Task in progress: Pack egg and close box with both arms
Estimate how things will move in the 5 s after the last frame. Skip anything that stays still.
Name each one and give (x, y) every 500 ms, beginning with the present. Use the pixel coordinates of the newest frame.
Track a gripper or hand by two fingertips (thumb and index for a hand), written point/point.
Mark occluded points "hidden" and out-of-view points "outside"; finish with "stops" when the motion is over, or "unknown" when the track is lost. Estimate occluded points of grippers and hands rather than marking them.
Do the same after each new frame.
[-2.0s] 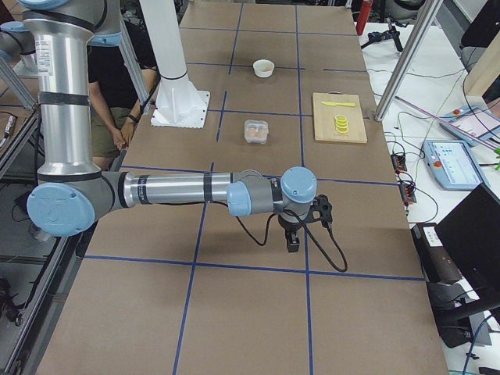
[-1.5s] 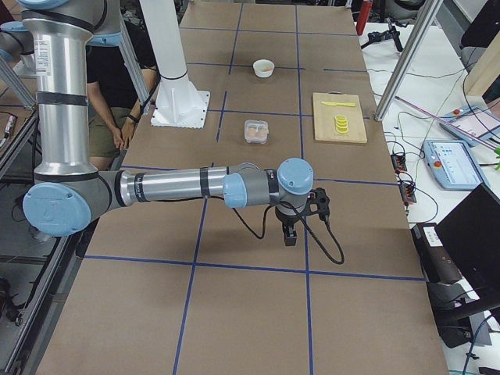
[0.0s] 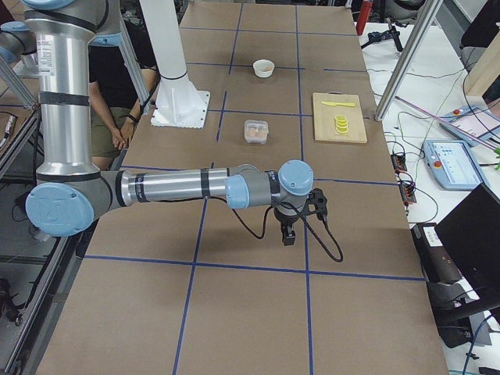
hand on the left: (123, 142)/(120, 148) (123, 141)/(120, 148) (122, 140)/(120, 146) (125, 135)/(127, 140) (125, 146)/(124, 153) stops
robot's left gripper: outside/(280, 1) (280, 15)/(278, 19) (274, 36)/(277, 39) (272, 52)/(279, 55) (268, 60)/(277, 62) (264, 64)/(273, 67) (263, 66)/(271, 69) (263, 68)/(269, 71) (262, 69)/(269, 72) stops
robot's right gripper: (281, 214)/(286, 240) (281, 212)/(287, 236) (282, 208)/(290, 232) (281, 204)/(289, 228) stops

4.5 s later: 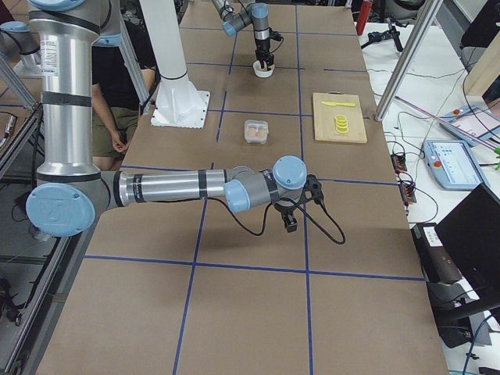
brown egg: (267, 69) (267, 69) (267, 69) (267, 69) (267, 69) (267, 67) (267, 69) (268, 79) (267, 92) (262, 108) (259, 119)
robot's left gripper: (263, 71)/(269, 74) (264, 73)/(269, 76) (264, 74)/(269, 76) (264, 73)/(269, 76) (265, 72)/(269, 75) (263, 71)/(268, 74) (263, 68)/(268, 70) (266, 74)/(270, 76) (263, 97)/(267, 99) (255, 116)/(259, 119) (253, 120)/(257, 123)

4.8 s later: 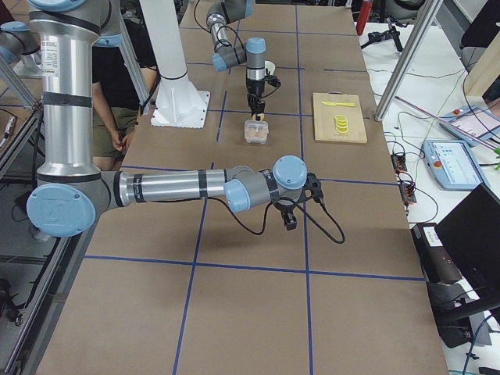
brown egg: (259, 117) (259, 121) (260, 125) (260, 128) hidden hidden hidden (259, 127) stops
robot's left gripper: (254, 119)/(258, 122) (252, 120)/(256, 124) (250, 119)/(256, 124) (257, 113)/(262, 117) (271, 85)/(274, 89) (288, 63)/(289, 66) (297, 47)/(298, 52) (301, 24)/(298, 30) (301, 3)/(297, 10) outside outside
robot's right gripper: (279, 200)/(287, 224) (279, 200)/(287, 224) (279, 200)/(287, 224) (279, 191)/(286, 215) (279, 154)/(281, 174) (265, 112)/(264, 128) (262, 90)/(261, 106) (272, 84)/(269, 101) (289, 99)/(285, 119) (290, 148)/(291, 170) (282, 200)/(289, 225)

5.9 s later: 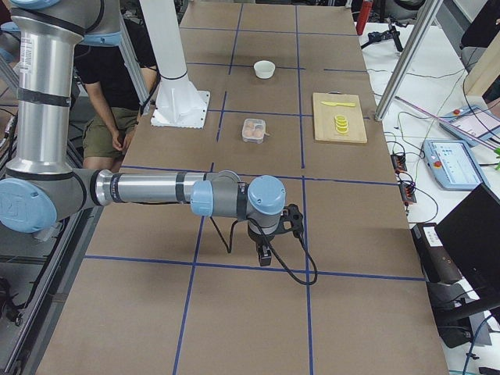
robot's right gripper: (256, 232)/(260, 259) (258, 227)/(260, 254) (259, 225)/(262, 252) (259, 224)/(262, 252) (259, 218)/(261, 244) (259, 217)/(261, 243) (260, 216)/(263, 243) stops

